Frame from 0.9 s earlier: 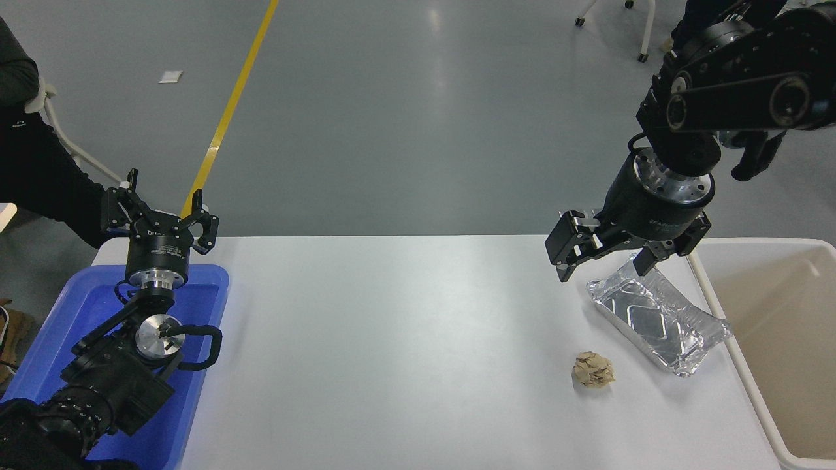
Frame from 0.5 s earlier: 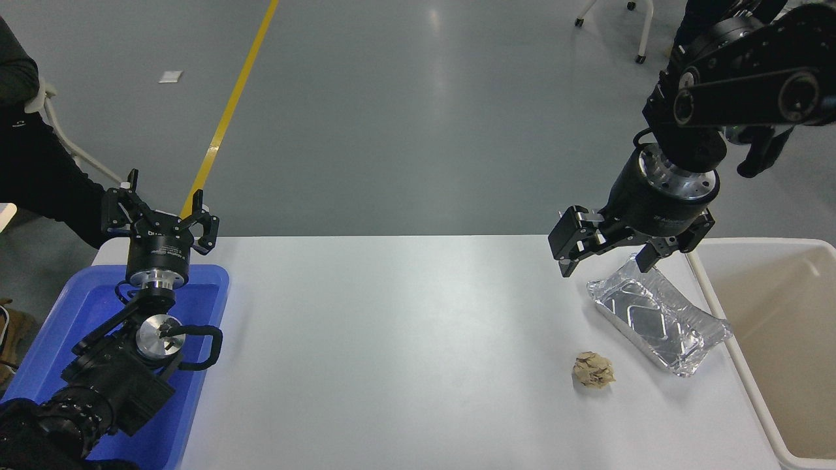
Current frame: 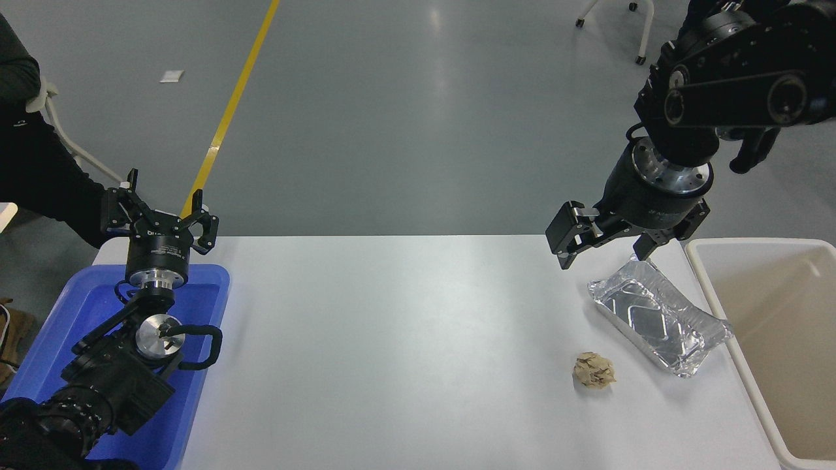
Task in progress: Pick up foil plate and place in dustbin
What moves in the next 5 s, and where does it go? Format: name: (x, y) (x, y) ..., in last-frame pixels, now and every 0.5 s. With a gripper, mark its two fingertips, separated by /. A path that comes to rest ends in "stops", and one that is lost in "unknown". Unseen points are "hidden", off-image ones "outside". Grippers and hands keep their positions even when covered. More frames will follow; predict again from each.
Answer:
silver foil tray: (657, 316) (657, 316) (657, 316) (657, 316) (657, 316) (657, 316) (657, 316) (657, 316) (656, 317) (677, 277) (728, 208)
robot's right gripper: (572, 258)/(643, 252) (636, 249)/(706, 245) (644, 263)/(707, 271) (676, 278)/(731, 311) (695, 319)/(745, 362) (700, 334)/(744, 377) (703, 328)/(744, 370) (697, 342)/(720, 365) (703, 358)/(703, 358) (710, 335)/(710, 335) (783, 255)/(783, 255)

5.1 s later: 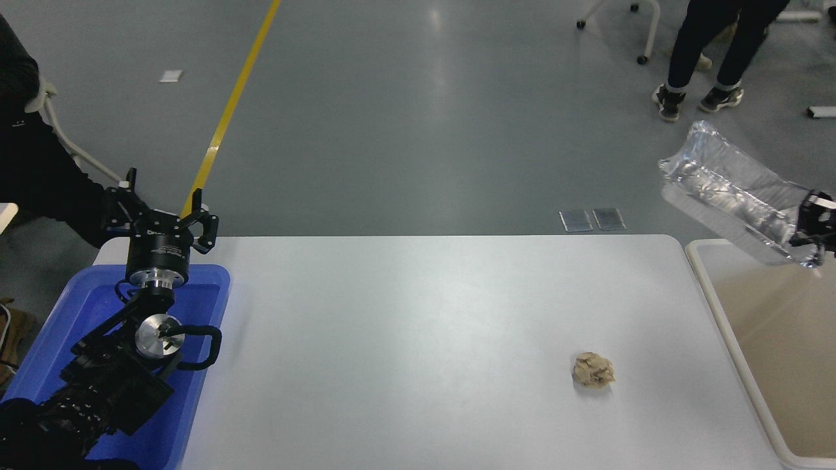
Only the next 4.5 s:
silver foil tray: (739, 193) (816, 121) hidden (831, 279) (809, 316) (773, 347) hidden hidden hidden hidden
robot's right gripper: (800, 239)/(800, 239) outside outside outside outside outside outside (799, 190)/outside (701, 182)/(759, 206) (612, 230)/(678, 231)

